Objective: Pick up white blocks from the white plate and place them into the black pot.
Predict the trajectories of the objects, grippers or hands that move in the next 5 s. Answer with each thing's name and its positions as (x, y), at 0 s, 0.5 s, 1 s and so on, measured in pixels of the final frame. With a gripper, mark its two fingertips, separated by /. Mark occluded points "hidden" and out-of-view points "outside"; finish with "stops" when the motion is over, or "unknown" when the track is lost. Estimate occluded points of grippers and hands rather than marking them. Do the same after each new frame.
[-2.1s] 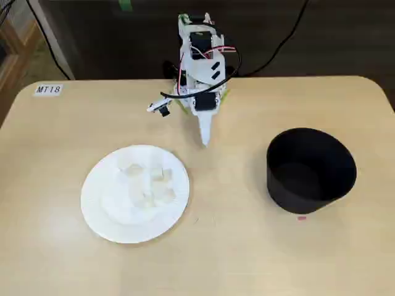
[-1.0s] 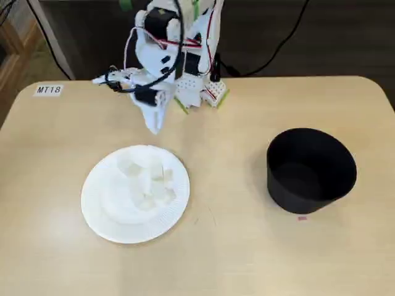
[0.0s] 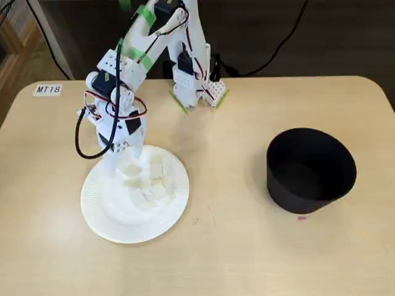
white block: (130, 165) (118, 171) (138, 170) (204, 160) (270, 151) (308, 162) (305, 197) stops
white robot gripper: (110, 176)/(138, 158) (105, 179)/(126, 165) (132, 177)/(145, 167) (204, 165)/(207, 161) (277, 154)/(270, 156) (307, 150)/(297, 152) (268, 158)/(266, 154) (209, 171)/(209, 163) (149, 184)/(152, 172) (143, 202)/(146, 181) (139, 211)/(142, 186)

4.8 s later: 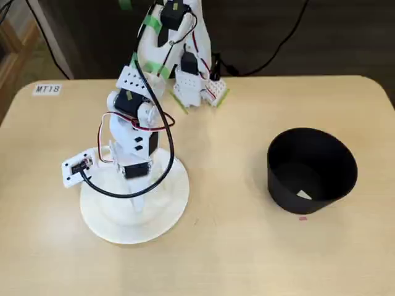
white block: (141, 197) (141, 197) (141, 197) (141, 197) (141, 197) (141, 197) (141, 197) (141, 197) (142, 196) (140, 196) (170, 183)
white block: (162, 192) (162, 192) (162, 192) (162, 192) (163, 193) (163, 196) (165, 202) (166, 205) (164, 203) (160, 208) (160, 208)
white robot gripper: (139, 212)/(143, 186) (138, 210)/(142, 187) (142, 216)/(144, 188) (141, 214)/(145, 188) (142, 213)/(146, 188) (150, 213)/(150, 188) (152, 212)/(150, 188) (149, 211)/(149, 188) (144, 207)/(147, 189) (138, 205)/(142, 190) (170, 190)/(171, 179)

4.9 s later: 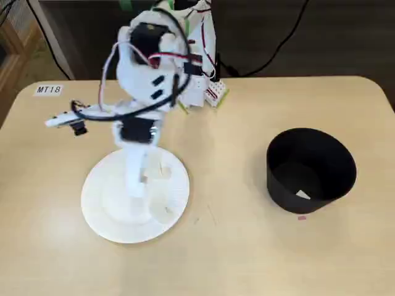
white block: (137, 188) (302, 163) (308, 178) (312, 190) stops
white block: (160, 208) (160, 208) (160, 208) (160, 208) (160, 208) (160, 208) (160, 208) (160, 210) (137, 238) (228, 197) (317, 151)
white robot gripper: (135, 196)/(139, 183) (312, 168)/(295, 166) (280, 167)/(270, 165) (235, 171)/(237, 168) (152, 195)/(177, 188) (145, 210)/(170, 197) (147, 216)/(170, 201) (151, 219)/(169, 205) (125, 247)/(145, 235) (229, 205)/(230, 199) (330, 160)/(313, 158)

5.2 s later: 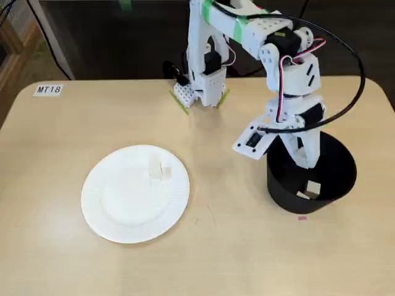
white block: (302, 157) (290, 173) (284, 172) stops
white block: (158, 170) (158, 170) (158, 170) (158, 170) (158, 170) (158, 170) (158, 170) (157, 170) (165, 165) (211, 140) (290, 127)
white robot gripper: (312, 166)/(297, 164) (315, 169)/(294, 162) (212, 161)/(207, 157) (166, 150)/(167, 147) (160, 149)/(159, 144) (150, 166)/(151, 152) (155, 178)/(155, 159) (154, 177)/(156, 160) (163, 172)/(165, 158) (215, 149)/(208, 139) (303, 129)/(285, 133)

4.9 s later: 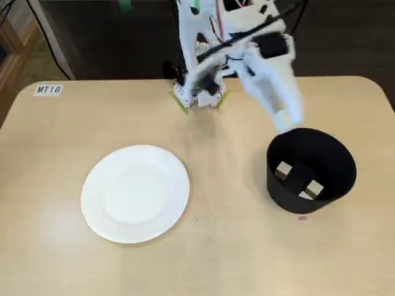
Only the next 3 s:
white block: (283, 121) (315, 152) (320, 180) (325, 186) (327, 189) stops
white robot gripper: (297, 122)/(278, 126) (328, 155)/(310, 158) (345, 154)/(303, 156) (241, 105)/(229, 104) (198, 124)/(198, 121) (198, 151)/(198, 149) (199, 154)/(199, 151)

